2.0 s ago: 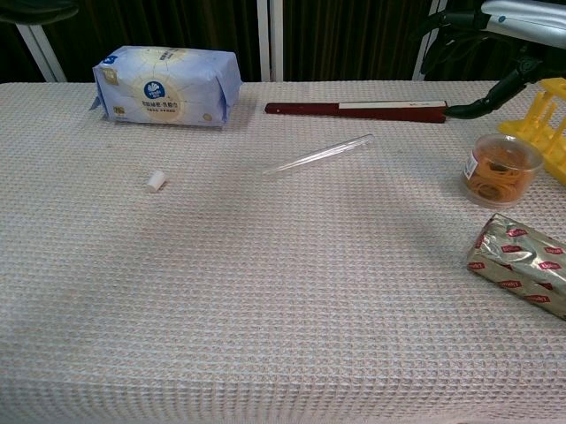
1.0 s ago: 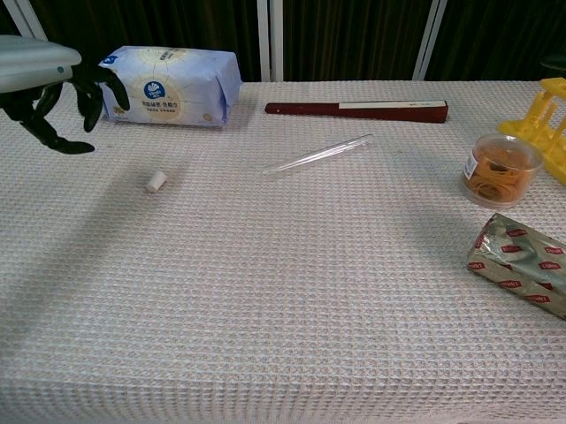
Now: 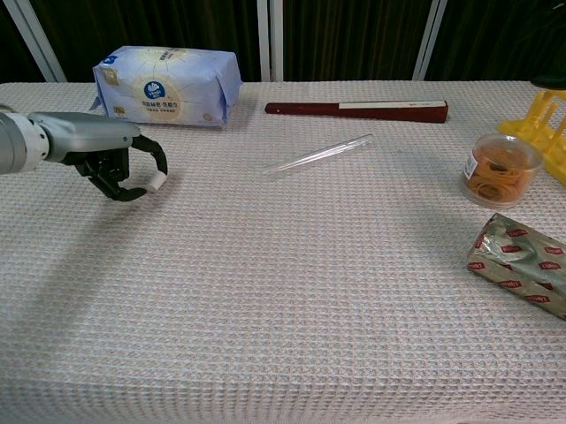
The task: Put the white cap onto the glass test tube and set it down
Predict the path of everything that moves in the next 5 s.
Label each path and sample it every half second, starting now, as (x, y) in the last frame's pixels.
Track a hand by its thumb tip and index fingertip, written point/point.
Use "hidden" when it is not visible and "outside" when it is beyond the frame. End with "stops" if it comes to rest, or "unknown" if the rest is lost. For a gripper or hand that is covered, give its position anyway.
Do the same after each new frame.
white cap: (156, 181) (148, 189) (141, 192) (142, 190) (142, 190) (142, 190) (142, 191) (140, 183) (123, 153) (107, 152) (100, 155)
left robot hand: (146, 191)/(164, 174) (139, 193)/(154, 179) (126, 193)/(141, 182) (133, 176)/(145, 163) (141, 182)/(146, 169) (144, 187)/(145, 178) (146, 189)/(142, 181) (144, 180)/(140, 174) (126, 153)/(123, 142) (107, 150)/(105, 140) (102, 153)/(100, 144)
right robot hand: (531, 81)/(511, 35) (525, 87)/(510, 42) (524, 88)/(510, 41) (530, 89)/(516, 40) (529, 92)/(515, 42) (529, 95)/(515, 45) (529, 97)/(515, 47) (518, 100)/(498, 49) (392, 128)/(359, 91) (330, 160)/(307, 138) (318, 166)/(303, 151)

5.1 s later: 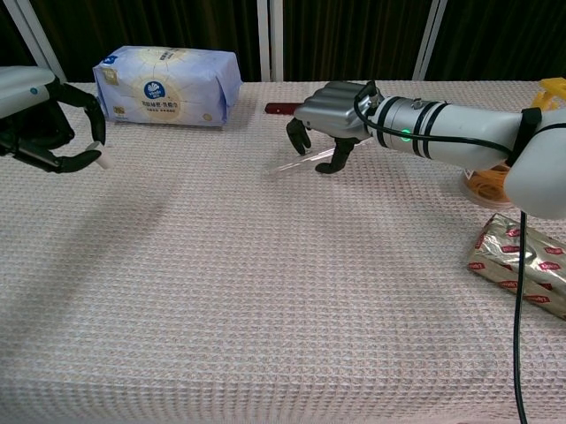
white cap: (99, 155) (96, 157) (94, 159) (88, 152) (72, 47) (107, 13) (146, 16) (155, 17) stops
glass test tube: (318, 155) (318, 155) (318, 154) (316, 140) (297, 85) (262, 85) (228, 92) (219, 95) (212, 95) stops
left robot hand: (101, 154)/(99, 145) (98, 155)/(96, 147) (95, 156)/(93, 148) (88, 150)/(87, 141) (65, 38)/(64, 27) (99, 5)/(96, 0) (141, 8)/(135, 0) (154, 9)/(144, 0) stops
right robot hand: (316, 168)/(302, 154) (311, 165)/(301, 156) (310, 163)/(302, 155) (307, 148)/(300, 139) (294, 90)/(288, 67) (259, 89)/(255, 75) (225, 93)/(222, 81) (214, 96)/(211, 86) (208, 96)/(205, 86) stops

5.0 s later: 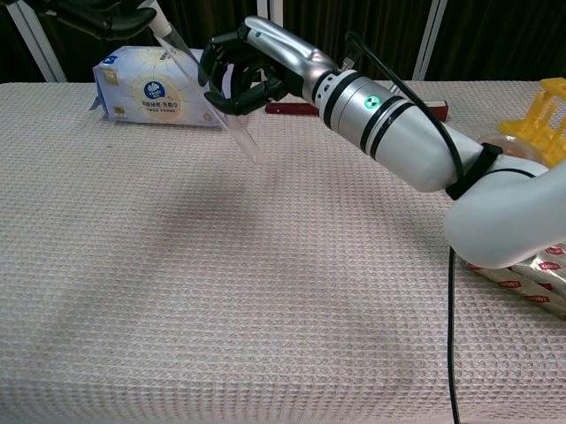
white cap: (156, 18) (159, 20) (163, 23) (161, 22) (157, 21) (162, 33) (191, 71) (215, 151) (226, 186) stops
glass test tube: (211, 95) (212, 94) (216, 94) (216, 93) (216, 90) (229, 89) (264, 99) (283, 144) (288, 170) stops
left robot hand: (156, 11)/(145, 0) (159, 14)/(147, 2) (163, 16)/(149, 4) (162, 15)/(148, 4) (161, 17)/(141, 3) (150, 18)/(128, 1) (97, 8)/(97, 0) (54, 11)/(64, 0) (35, 11)/(49, 0) outside outside
right robot hand: (205, 94)/(203, 85) (206, 91)/(203, 82) (208, 90)/(205, 81) (207, 88)/(204, 80) (206, 84)/(204, 76) (218, 86)/(214, 77) (251, 100)/(245, 89) (268, 153)/(261, 144) (283, 175)/(260, 157) (405, 86)/(373, 32) outside

